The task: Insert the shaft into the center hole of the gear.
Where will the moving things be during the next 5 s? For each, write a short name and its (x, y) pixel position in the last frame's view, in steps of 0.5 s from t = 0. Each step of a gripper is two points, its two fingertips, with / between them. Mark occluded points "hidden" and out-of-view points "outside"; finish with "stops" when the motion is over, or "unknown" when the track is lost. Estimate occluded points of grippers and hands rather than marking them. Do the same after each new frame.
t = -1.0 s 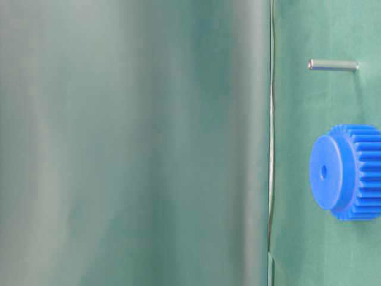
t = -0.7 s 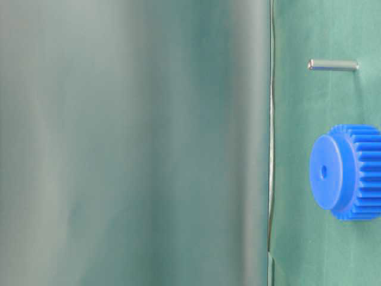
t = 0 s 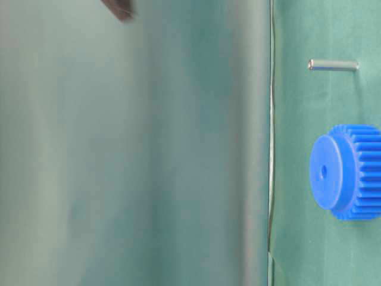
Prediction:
silver metal shaft: (333, 65) (333, 65) (333, 65) (306, 65) (279, 65) (252, 66) (233, 73) (237, 133) (249, 170) (294, 172) (294, 175)
black robot gripper: (131, 14)/(124, 20) (255, 59)/(235, 66) (322, 62)/(295, 66) (295, 64)/(275, 68) (267, 66)/(255, 69) (239, 69)/(234, 71) (219, 76)/(214, 79) (223, 135)/(218, 137) (235, 175)/(231, 173) (280, 180)/(276, 177) (282, 187)/(278, 184)

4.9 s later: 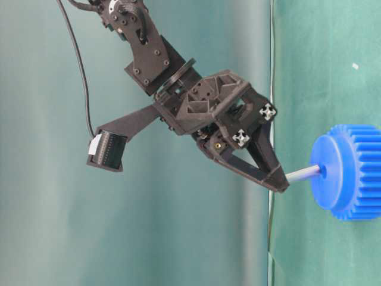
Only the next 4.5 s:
silver metal shaft: (297, 176) (287, 174) (295, 171) (294, 173) (299, 175) (310, 178) (314, 182) (332, 175) (338, 173) (339, 173)
black robot gripper: (285, 188)/(281, 185) (275, 184)/(270, 181) (282, 181)/(277, 178) (281, 183)/(277, 180) (286, 185)/(282, 182) (297, 189)/(293, 186) (302, 194)/(298, 191) (319, 184)/(315, 181) (306, 181)/(297, 176) (291, 181)/(277, 175)

